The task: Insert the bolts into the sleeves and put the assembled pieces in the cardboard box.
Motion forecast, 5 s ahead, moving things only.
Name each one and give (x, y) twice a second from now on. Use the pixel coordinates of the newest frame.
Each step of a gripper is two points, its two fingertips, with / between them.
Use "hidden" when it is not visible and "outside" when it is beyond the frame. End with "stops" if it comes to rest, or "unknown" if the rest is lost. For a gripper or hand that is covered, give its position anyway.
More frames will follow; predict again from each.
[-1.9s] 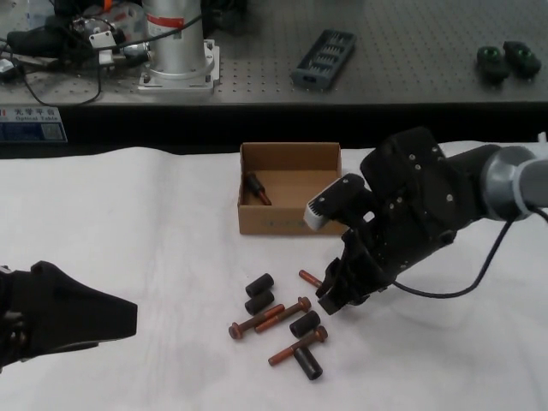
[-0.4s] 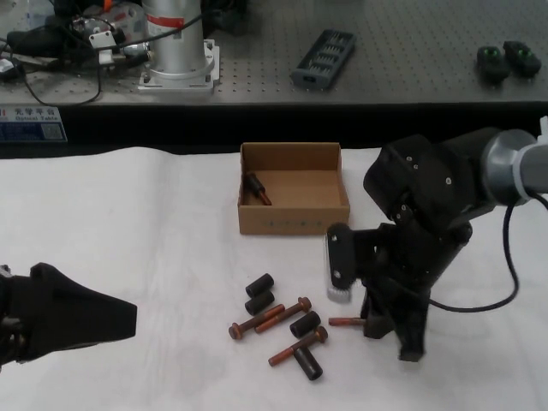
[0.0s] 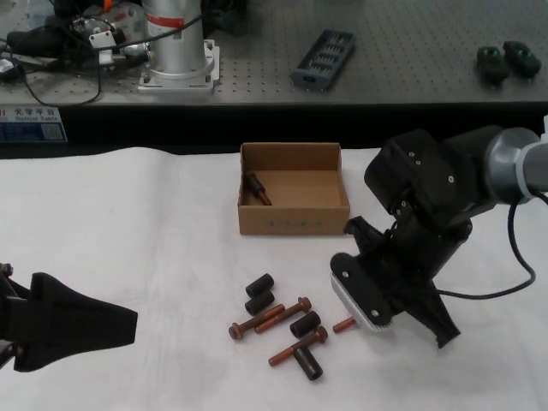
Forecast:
copper-colored bolt: (360, 318) (369, 330) (381, 345) (384, 354) (384, 355) (384, 355) (384, 355) (384, 355) (384, 355) (384, 355) (378, 353)
left gripper: (135, 331)/(136, 323) (135, 332)/(136, 325) (135, 332)/(136, 325) (135, 332)/(136, 325) (135, 329)/(136, 322) (136, 322)/(137, 321) (138, 313)/(138, 320) stops
right gripper: (365, 310)/(372, 323) (361, 326)/(375, 332) (373, 343)/(387, 349) (372, 349)/(405, 361) (350, 297)/(385, 325) (365, 308)/(402, 333) (390, 338)/(431, 356) (372, 339)/(412, 356) (361, 340)/(399, 355) (364, 345)/(401, 358) (366, 345)/(389, 353)

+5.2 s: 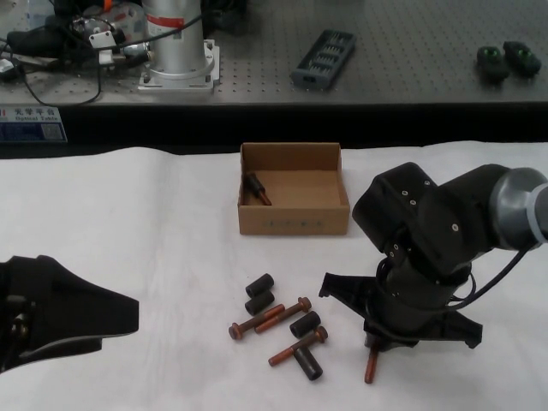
copper-colored bolt: (375, 352) (370, 331) (395, 284) (425, 291) (424, 293) (424, 292) (425, 291) (425, 290) (427, 271) (430, 241) (402, 164)
black sleeve: (259, 285) (259, 285) (259, 285) (259, 285) (259, 285) (259, 285) (259, 283) (258, 280) (261, 277) (266, 275) (285, 252)
black sleeve: (259, 302) (259, 302) (259, 302) (259, 302) (259, 302) (259, 302) (260, 303) (261, 303) (263, 306) (265, 311) (265, 312)
left gripper: (138, 313)/(138, 320) (115, 301)/(115, 306) (158, 295)/(158, 289) (224, 249)/(226, 244) (245, 250)/(247, 244) (269, 287)/(259, 273) (264, 288)/(256, 275) (260, 288)/(254, 276) (261, 287)/(257, 275) (266, 284)/(263, 272) (287, 266)/(285, 254)
right gripper: (368, 344)/(381, 348) (362, 321)/(376, 324) (384, 270)/(396, 271) (414, 275)/(425, 277) (413, 277)/(424, 279) (412, 276)/(423, 278) (413, 274)/(423, 277) (413, 273)/(423, 275) (416, 253)/(423, 256) (419, 221)/(423, 225) (393, 144)/(396, 149)

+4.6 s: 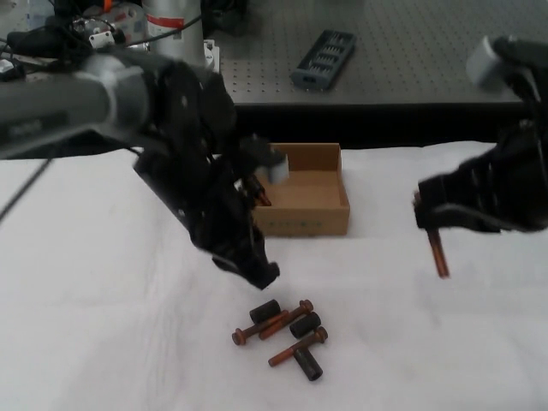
copper-colored bolt: (431, 235) (394, 146) (362, 107) (337, 81) (330, 61) (314, 60) (312, 55) (307, 39) (290, 47) (298, 45) (302, 45)
black sleeve: (267, 274) (290, 246) (290, 186) (278, 132) (280, 135) (284, 133) (287, 119) (287, 118) (289, 112) stops
left gripper: (267, 283)/(265, 271) (291, 261)/(290, 249) (298, 201)/(296, 191) (289, 145)/(288, 137) (292, 148)/(290, 140) (296, 144)/(294, 136) (297, 129)/(295, 122) (297, 128)/(295, 122) (300, 122)/(298, 116) stops
right gripper: (420, 214)/(423, 218) (386, 126)/(389, 131) (357, 86)/(359, 91) (333, 59)/(335, 63) (326, 39)/(328, 43) (309, 35)/(311, 40) (307, 30)/(309, 35) (303, 15)/(306, 19) (285, 20)/(288, 24) (293, 18)/(296, 23) (296, 19)/(299, 23)

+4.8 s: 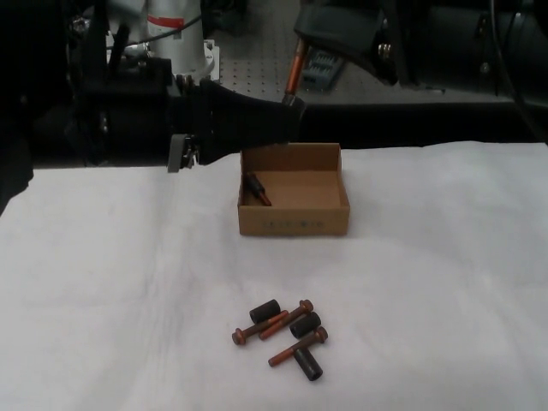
copper-colored bolt: (302, 45) (301, 44) (299, 43) (297, 41) (295, 41) (293, 39) (285, 55) (270, 74) (262, 64) (274, 110) (287, 155)
black sleeve: (288, 115) (286, 109) (285, 103) (283, 98) (283, 88) (283, 70) (283, 64) (273, 53) (265, 44) (278, 95) (290, 146)
left gripper: (298, 125)/(296, 118) (297, 118)/(295, 112) (296, 111)/(294, 106) (295, 104)/(293, 99) (296, 93)/(294, 89) (298, 75)/(295, 72) (298, 71)/(296, 68) (289, 61)/(287, 58) (280, 54)/(278, 50) (289, 102)/(287, 96) (299, 150)/(297, 142)
right gripper: (297, 19)/(300, 23) (295, 18)/(297, 23) (293, 18)/(295, 22) (290, 17)/(292, 21) (289, 15)/(290, 20) (287, 14)/(289, 18) (283, 27)/(284, 30) (277, 55)/(273, 53) (295, 106)/(293, 104) (358, 194)/(362, 199) (421, 282)/(431, 294)

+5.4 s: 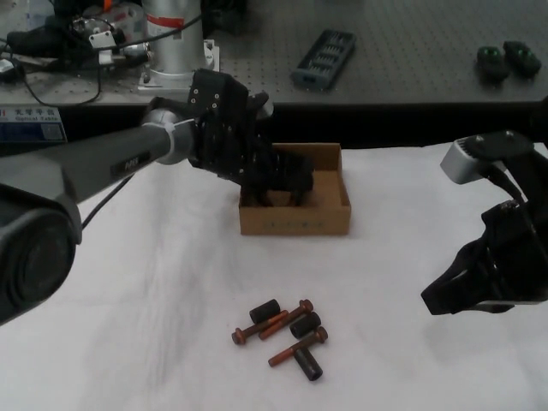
copper-colored bolt: (301, 185) (322, 204) stops
black sleeve: (304, 178) (326, 201) stops
left gripper: (312, 182)/(310, 169) (310, 159)/(310, 132) (268, 185)/(274, 135) (188, 252)/(192, 231) (130, 329)/(157, 306) (102, 326)/(131, 300) (79, 303)/(104, 275) (56, 280)/(77, 251) (53, 268)/(73, 237) (56, 259)/(74, 226) (57, 253)/(75, 219)
right gripper: (424, 296)/(432, 309) (427, 300)/(438, 314) (469, 285)/(498, 306) (487, 335)/(515, 361) (501, 354)/(535, 397) (440, 346)/(474, 387) (360, 335)/(392, 368) (280, 324)/(310, 349) (275, 325)/(304, 347) (292, 327)/(316, 349) (300, 333)/(322, 354)

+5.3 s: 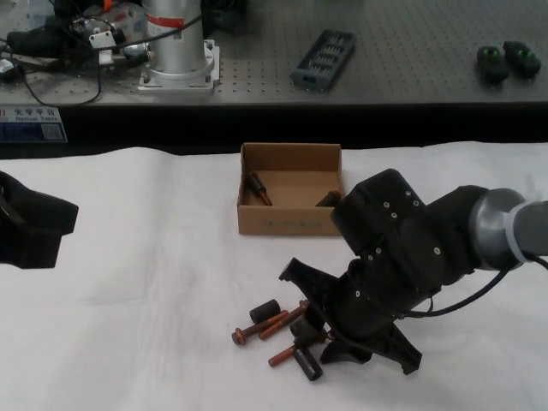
copper-colored bolt: (299, 346) (296, 345) (296, 348) (299, 346) (311, 324) (322, 302) (345, 282) (415, 271) (470, 258) (471, 250) (469, 247)
black sleeve: (308, 363) (308, 363) (309, 365) (310, 366) (317, 363) (324, 360) (330, 357) stops
left gripper: (57, 253)/(75, 219) (57, 253)/(75, 219) (57, 253)/(75, 219) (57, 254)/(76, 219) (57, 259)/(77, 220) (56, 264)/(78, 221) (73, 270)/(95, 227) (158, 281)/(178, 255) (233, 297)/(245, 279) (245, 315)/(250, 290) (256, 330)/(259, 294)
right gripper: (296, 343)/(322, 360) (290, 336)/(315, 355) (292, 340)/(311, 354) (298, 339)/(311, 349) (308, 315)/(319, 324) (318, 291)/(327, 299) (339, 269)/(347, 276) (406, 255)/(413, 263) (458, 243)/(464, 250) (458, 236)/(465, 243) (456, 232)/(463, 240)

